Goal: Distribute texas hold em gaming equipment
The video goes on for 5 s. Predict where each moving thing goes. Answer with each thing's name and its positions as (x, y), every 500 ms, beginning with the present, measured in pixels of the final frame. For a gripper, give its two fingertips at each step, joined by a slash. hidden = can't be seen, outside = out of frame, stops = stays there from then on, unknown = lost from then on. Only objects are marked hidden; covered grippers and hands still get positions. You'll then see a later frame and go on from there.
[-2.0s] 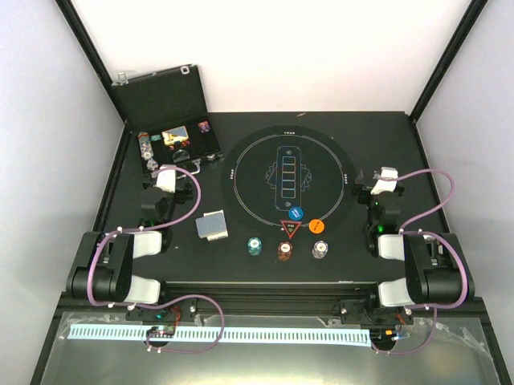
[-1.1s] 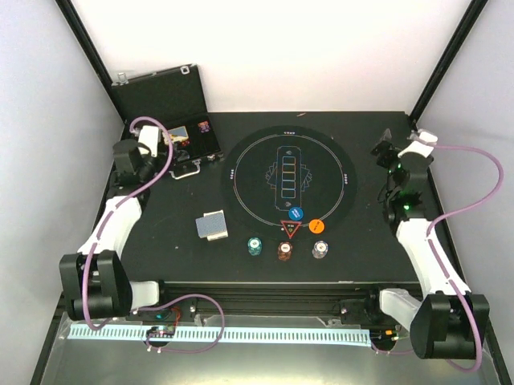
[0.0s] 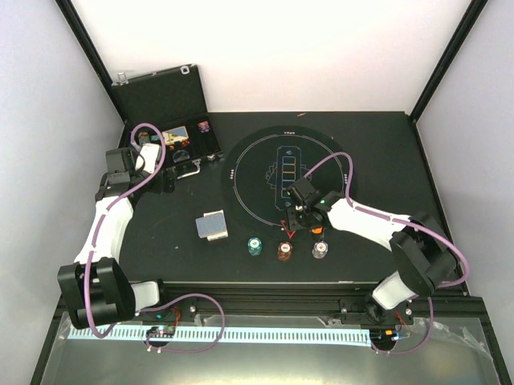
red triangular all-in marker: (291, 228) (291, 228) hidden hidden hidden hidden (239, 188) stops
robot's right gripper: (286, 222)/(303, 220) (287, 233)/(300, 231) (285, 228)/(295, 227) (273, 222)/(282, 220) (248, 202)/(257, 200) (236, 195)/(248, 190) (272, 207)/(286, 203) (289, 218)/(300, 215) (290, 207)/(298, 205) (290, 169)/(295, 168) (289, 151)/(296, 150)

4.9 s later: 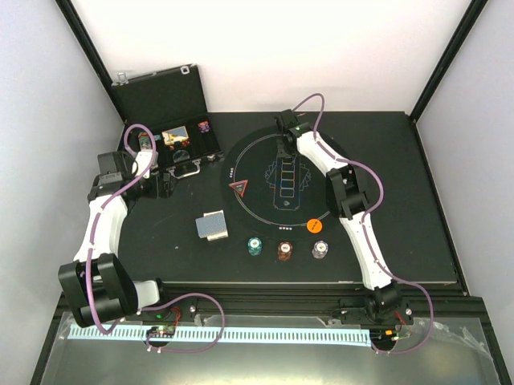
robot's right gripper: (289, 153)/(294, 152) (287, 152)/(300, 150) (297, 201)/(312, 199) (304, 223)/(316, 222) (307, 230)/(316, 228) (308, 220)/(316, 218) (310, 229)/(327, 226) (311, 234)/(325, 232) (309, 228)/(322, 226) (314, 221)/(327, 219) (314, 215)/(328, 212)

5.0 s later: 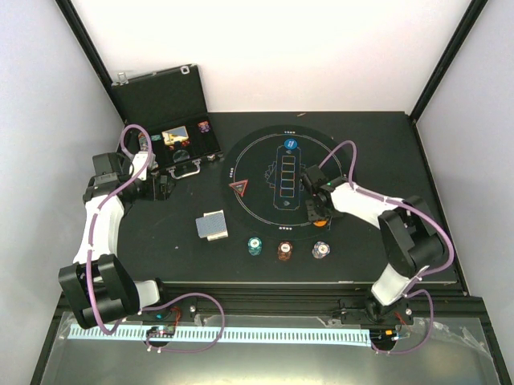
robot's right gripper: (314, 215)/(328, 213) (259, 217)/(282, 205) (246, 250)/(266, 235) (247, 252)/(264, 239) (249, 250)/(262, 239) (250, 249)/(262, 239) (251, 248)/(261, 240) (251, 245)/(260, 237) (252, 196)/(262, 190) (251, 190)/(261, 186) (245, 189)/(255, 185)

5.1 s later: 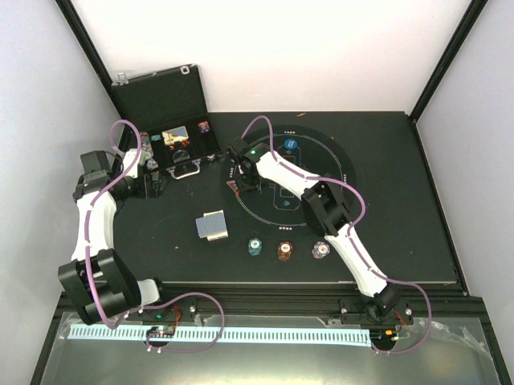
robot's right gripper: (245, 189)/(255, 185) (246, 191)/(257, 187) (245, 193)/(265, 183) (247, 244)/(267, 229) (245, 250)/(263, 237) (247, 249)/(261, 239) stops

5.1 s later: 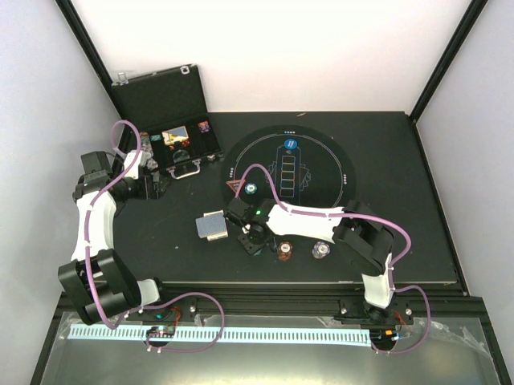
robot's right gripper: (249, 247)/(259, 239) (255, 219)/(265, 213) (292, 149)/(303, 147) (303, 154)/(314, 153) (299, 150)/(312, 149) (290, 145)/(311, 142) (243, 229)/(264, 214) (244, 249)/(264, 235) (247, 251)/(263, 240) (250, 250)/(261, 242) (251, 249)/(261, 242)

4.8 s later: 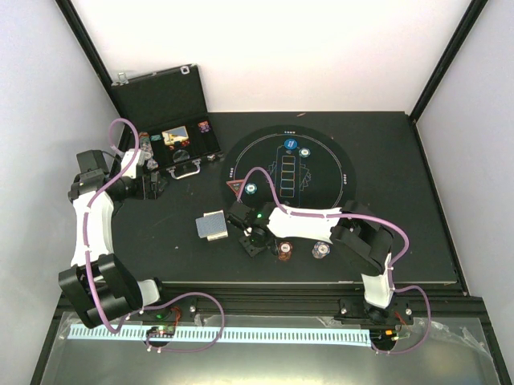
robot's right gripper: (251, 249)/(260, 242) (250, 247)/(260, 240) (279, 220)/(289, 215) (297, 214)/(307, 211) (296, 214)/(313, 209) (278, 217)/(298, 208) (274, 246)/(294, 233) (276, 253)/(293, 241) (280, 251)/(291, 244) (279, 247)/(289, 240) (252, 213)/(262, 206)

